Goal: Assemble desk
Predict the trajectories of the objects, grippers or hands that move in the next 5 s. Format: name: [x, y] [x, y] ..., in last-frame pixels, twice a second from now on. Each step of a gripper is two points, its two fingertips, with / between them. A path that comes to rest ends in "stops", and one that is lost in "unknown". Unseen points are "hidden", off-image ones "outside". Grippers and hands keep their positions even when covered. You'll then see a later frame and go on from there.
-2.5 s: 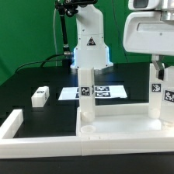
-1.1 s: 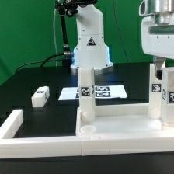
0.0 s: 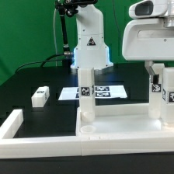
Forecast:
gripper: [159, 83]/outside [151, 83]/outside [156, 84]/outside [164, 83]/outside [169, 82]/outside outside [169, 84]/outside [164, 86]/outside [169, 86]/outside stops

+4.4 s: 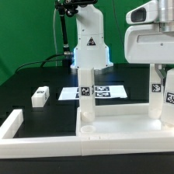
gripper: [170, 86]/outside [169, 86]/outside [172, 86]/outside [166, 86]/outside [160, 85]/outside [161, 85]/outside [164, 85]/outside [166, 85]/[171, 89] [165, 83]/outside [162, 84]/outside [158, 87]/outside

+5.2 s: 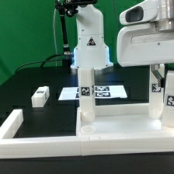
gripper: [164, 87]/outside [163, 86]/outside [168, 86]/[172, 90] [163, 85]/outside [161, 87]/outside [160, 90]/outside [160, 90]/outside [165, 88]/[169, 93] [165, 86]/outside [168, 86]/outside [153, 90]/outside

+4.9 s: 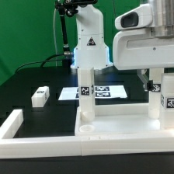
white desk leg: [168, 101] [168, 101] [167, 101] [169, 102] [169, 102] [169, 102] [169, 102] [167, 102] [166, 101] [167, 101] [164, 101]
white desk top: [126, 123] [126, 123] [126, 124] [126, 124] [126, 124] [126, 124] [126, 124] [126, 124] [124, 122] [123, 117] [122, 120]
gripper: [154, 89]/outside [158, 91]/outside [162, 90]/outside [166, 88]/[168, 92] [164, 87]/outside [160, 89]/outside [159, 91]/outside [165, 91]/outside [166, 90]/[172, 94] outside outside

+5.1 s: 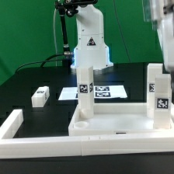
gripper: outside [172, 63]/outside [159, 60]/[168, 61] [115, 53]/[132, 52] [103, 56]/[128, 53] [49, 55]/[76, 50] [42, 60]/[70, 55] [26, 78]/[51, 74] [27, 84]/[50, 79] [22, 94]/[44, 91] [24, 96]/[46, 94]

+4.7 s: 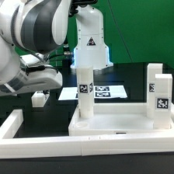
white desk leg: [41, 97] [41, 97] [40, 97] [40, 95] [38, 82] [38, 73] [36, 72] [34, 64] [49, 65] [76, 71] [77, 78]
gripper: [22, 95]/[44, 92] [28, 98]/[49, 96] [32, 98]/[45, 97] [33, 97]/[43, 97] [29, 84]/[38, 82] [28, 69]/[39, 68] [30, 55]/[43, 53] [22, 49]/[35, 48] [50, 56]/[65, 55] [74, 57]/[89, 56] [72, 62]/[87, 62]

